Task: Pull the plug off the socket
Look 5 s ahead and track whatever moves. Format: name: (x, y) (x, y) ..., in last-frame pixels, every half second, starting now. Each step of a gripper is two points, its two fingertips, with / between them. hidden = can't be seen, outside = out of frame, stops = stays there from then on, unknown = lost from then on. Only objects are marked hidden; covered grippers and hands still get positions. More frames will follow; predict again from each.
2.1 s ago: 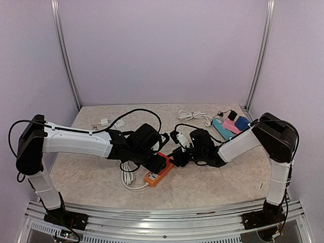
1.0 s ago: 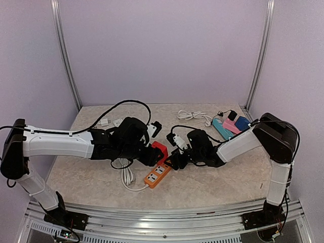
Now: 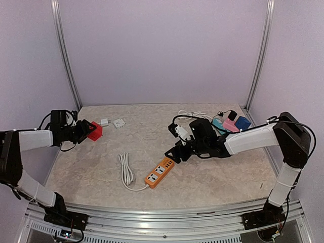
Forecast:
red cube adapter: (94, 131) (95, 136) (94, 141) (89, 144) stops
orange power strip: (159, 173) (159, 173) (159, 173) (159, 173) (159, 173) (160, 161) (163, 141) (165, 121) (166, 113) stops
robot's left gripper: (89, 134)/(96, 127) (92, 143)/(97, 135) (88, 146)/(95, 137) (81, 146)/(91, 134) (76, 128)/(90, 117) (78, 128)/(93, 118) (80, 130)/(96, 121) (79, 133)/(95, 124) stops
robot's right gripper: (165, 155)/(175, 146) (168, 159)/(178, 149) (169, 163)/(179, 154) (161, 177)/(171, 165) (151, 189)/(163, 179) (146, 181)/(160, 174) (158, 149)/(171, 147) (161, 125)/(169, 125) (169, 119)/(180, 118) (185, 107)/(199, 106) (191, 111)/(204, 110)

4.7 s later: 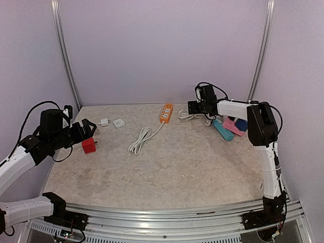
teal power strip: (222, 129) (223, 129) (223, 131) (222, 135) (212, 143) hidden hidden (181, 169) stops
pink triangular socket: (232, 127) (232, 127) (233, 127) (231, 127) hidden hidden (175, 157) (175, 157) (175, 157) (175, 157) (172, 156)
blue cube adapter: (242, 124) (242, 124) (242, 123) (237, 121) (223, 122) (191, 137) (181, 142) (181, 143) (181, 143) (181, 143) (174, 141)
black plug with thin cable: (232, 115) hidden hidden hidden hidden hidden (165, 149) (165, 149) (165, 149) (165, 149) (161, 151)
robot's left gripper: (80, 134)/(95, 126) (79, 133)/(95, 125) (78, 132)/(93, 124) (80, 132)/(95, 124) (83, 134)/(99, 126) (86, 135)/(102, 128) (93, 136)/(110, 131) (129, 142)/(145, 144) (156, 138)/(169, 143) (160, 143)/(169, 147) (160, 152)/(164, 154)
robot's right gripper: (189, 108)/(202, 107) (191, 113)/(202, 112) (194, 118)/(199, 118) (194, 127)/(194, 127) (185, 145)/(186, 144) (156, 173)/(157, 173) (146, 187)/(154, 179) (171, 169)/(183, 164) (189, 164)/(203, 165) (183, 168)/(197, 171) (183, 158)/(195, 164)

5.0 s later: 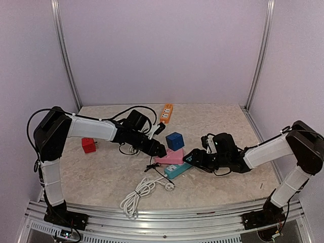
teal power strip: (181, 167) (182, 165) (183, 163) (182, 164) (182, 164) (182, 163) (183, 163) (185, 163) stops
black plug with thin cable: (161, 151) (161, 152) (161, 152) (161, 153) (161, 153) (161, 152) (161, 152) (160, 144) (134, 113) (112, 120) (108, 127)
robot's left gripper: (160, 152)/(164, 154) (160, 154)/(164, 155) (161, 153)/(164, 154) (161, 153)/(165, 154) (161, 154)/(165, 156) (161, 152)/(165, 154) (161, 152)/(165, 154) (160, 145)/(164, 147) (134, 114)/(138, 115) (111, 121)/(116, 121) (108, 129)/(112, 128)
robot's right gripper: (183, 159)/(195, 165) (178, 156)/(190, 163) (176, 152)/(185, 161) (177, 152)/(182, 160) (178, 154)/(182, 162) (179, 153)/(182, 161) (179, 154)/(183, 162) (182, 154)/(186, 163) stops

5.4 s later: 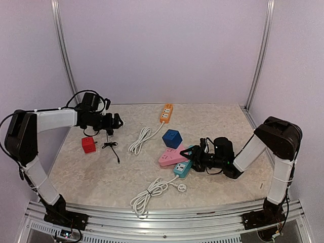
blue cube adapter: (172, 139) (172, 139) (172, 139) (172, 139) (172, 139) (172, 138) (171, 139) (172, 139) (170, 137) (168, 129) (143, 138)
robot's left gripper: (108, 126)/(123, 124) (141, 127)/(154, 132) (158, 130)/(171, 134) (165, 134)/(176, 137) (167, 136)/(176, 138) (165, 135)/(175, 137) (167, 135)/(176, 138) (166, 135)/(176, 138) (163, 134)/(173, 136) (158, 132)/(168, 135) (137, 131)/(148, 132)

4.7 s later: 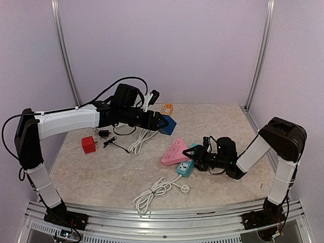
teal power strip: (188, 160) (188, 160) (188, 160) (187, 159) (187, 159) (186, 159) (184, 156) (181, 156) (178, 155) (175, 154) (175, 153)
pink triangular socket: (176, 153) (176, 153) (175, 153) (175, 152) (174, 152) (173, 152) (169, 151) (166, 150) (163, 149) (161, 149) (160, 149)
blue cube adapter: (167, 125) (126, 148) (104, 158) (94, 159) (90, 161) (97, 159) stops
robot's left gripper: (158, 122)/(167, 124) (112, 151)/(122, 150) (98, 158)/(105, 152) (87, 163)/(94, 152) (79, 162)/(90, 150) (120, 146)/(134, 144) (144, 151)/(154, 150) (155, 150)/(159, 148) (157, 150)/(158, 149) (155, 153)/(156, 152) (154, 152)/(154, 152)
robot's right gripper: (184, 152)/(188, 159) (184, 152)/(188, 159) (183, 152)/(188, 159) (183, 151)/(187, 158) (182, 151)/(187, 158) (182, 151)/(186, 158) (178, 151)/(181, 156) (172, 150)/(174, 153) (172, 148)/(172, 151) (171, 147)/(172, 152) (173, 143)/(173, 149)

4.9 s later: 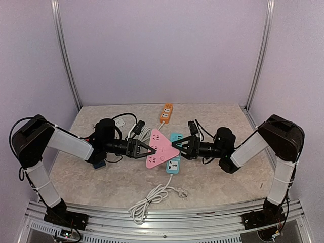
teal power strip: (175, 153) (174, 153) (174, 153) (175, 153) (185, 145) (201, 129) (199, 128) (197, 129) stops
pink triangular socket: (160, 149) (159, 150) (158, 149) (158, 149) (151, 138) (135, 119) (118, 119) (112, 134) (127, 159) (133, 173) (134, 176)
robot's left gripper: (154, 152)/(154, 152) (153, 154)/(152, 153) (153, 153)/(152, 152) (153, 153)/(152, 152) (149, 143)/(148, 143) (130, 122)/(131, 120) (109, 124)/(111, 121) (107, 137)/(110, 134) (120, 166)/(123, 164) (131, 175)/(134, 173) (129, 177)/(135, 173)
robot's right gripper: (173, 144)/(173, 149) (174, 142)/(174, 146) (174, 143)/(175, 144) (175, 143)/(176, 145) (189, 136)/(190, 138) (204, 120)/(206, 122) (201, 119)/(207, 122) (203, 116)/(211, 120) (202, 118)/(210, 122) (201, 123)/(208, 125) (201, 127)/(209, 129)

